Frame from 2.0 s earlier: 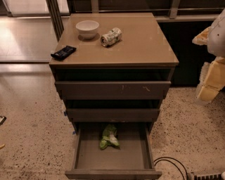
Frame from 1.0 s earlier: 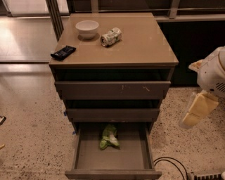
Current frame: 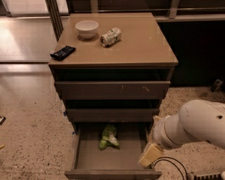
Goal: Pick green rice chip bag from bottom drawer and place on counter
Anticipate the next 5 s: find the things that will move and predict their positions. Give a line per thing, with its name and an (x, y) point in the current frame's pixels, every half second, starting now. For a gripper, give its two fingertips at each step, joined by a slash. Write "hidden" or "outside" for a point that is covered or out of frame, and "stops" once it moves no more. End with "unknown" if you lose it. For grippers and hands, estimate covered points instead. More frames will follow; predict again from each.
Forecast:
robot gripper with yellow fingers: (141, 165)/(154, 117) (139, 160)/(155, 114) (137, 160)/(150, 119) (131, 162)/(143, 127) (124, 163)/(136, 133) (117, 163)/(131, 137) (114, 160)/(128, 136) (112, 157)/(125, 136) (107, 154)/(118, 135) (102, 151)/(114, 134) (101, 150)/(113, 134)

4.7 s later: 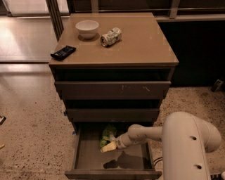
robot gripper with yellow fingers: (101, 150)/(113, 134) (101, 150)/(113, 134) (101, 148)/(112, 133) (101, 145)/(112, 132) (101, 142)/(111, 131) (99, 143)/(110, 132) (98, 142)/(109, 132) (97, 141)/(107, 133) (101, 140)/(105, 136) (102, 141)/(105, 136) (103, 142)/(106, 137)

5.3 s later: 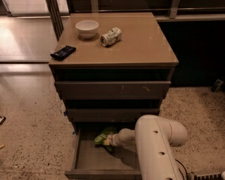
green rice chip bag: (106, 138) (107, 140) (108, 144) (113, 144) (120, 137) (126, 126) (132, 113) (133, 109) (133, 93) (132, 72) (131, 50)
robot gripper with yellow fingers: (104, 143)/(108, 137) (107, 147)/(110, 141) (110, 153)/(113, 147) (117, 154)/(119, 148) (124, 147)/(127, 142) (134, 137)/(137, 130) (142, 125)/(145, 117) (143, 121)/(146, 113) (144, 107)/(147, 97) (145, 87)/(148, 77) (146, 67)/(150, 56)

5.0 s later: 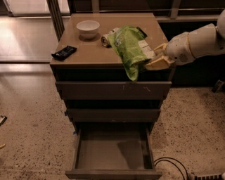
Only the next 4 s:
green rice chip bag: (131, 50) (132, 42) (133, 34) (134, 29) (137, 30) (140, 32) (141, 35) (142, 38) (142, 41)
robot gripper with yellow fingers: (146, 67)/(150, 56) (142, 57)/(147, 48) (139, 47)/(145, 40) (138, 40)/(143, 35) (139, 41)/(145, 35) (141, 41)/(146, 35) (141, 43)/(146, 37) (142, 45)/(147, 39) (142, 47)/(147, 40)

